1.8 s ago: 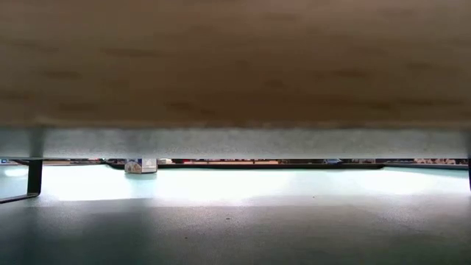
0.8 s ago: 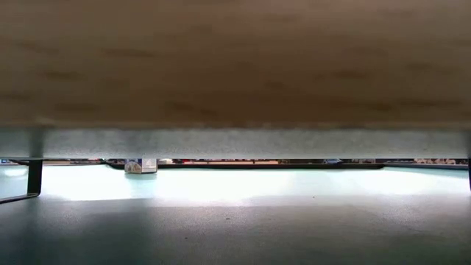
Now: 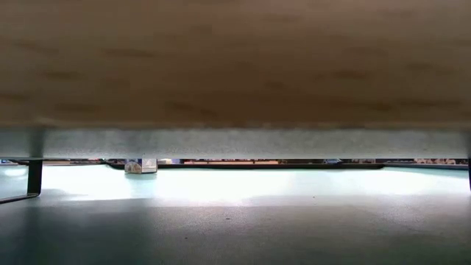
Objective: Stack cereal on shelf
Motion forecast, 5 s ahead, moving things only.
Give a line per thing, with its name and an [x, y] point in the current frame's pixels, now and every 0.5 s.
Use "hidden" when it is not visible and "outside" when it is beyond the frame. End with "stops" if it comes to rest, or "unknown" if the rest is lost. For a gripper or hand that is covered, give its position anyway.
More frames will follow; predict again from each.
wooden shelf riser with metal legs: [243, 92] [243, 92] [243, 92] [239, 87] [236, 83] stops

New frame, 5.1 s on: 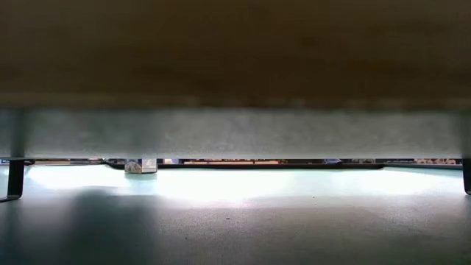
blue cereal box: hidden [126, 153] [126, 153] [126, 153] [126, 153] [126, 153] [126, 153] [126, 153] [126, 152] [138, 149] [154, 143]

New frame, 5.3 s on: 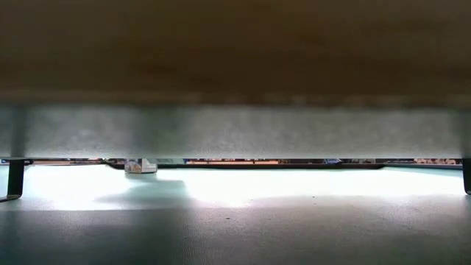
blue cereal box: [163, 139] [162, 147] [163, 152] [165, 152] [165, 152] [165, 152] [165, 152] [165, 152] [167, 152] [165, 148] [158, 143]

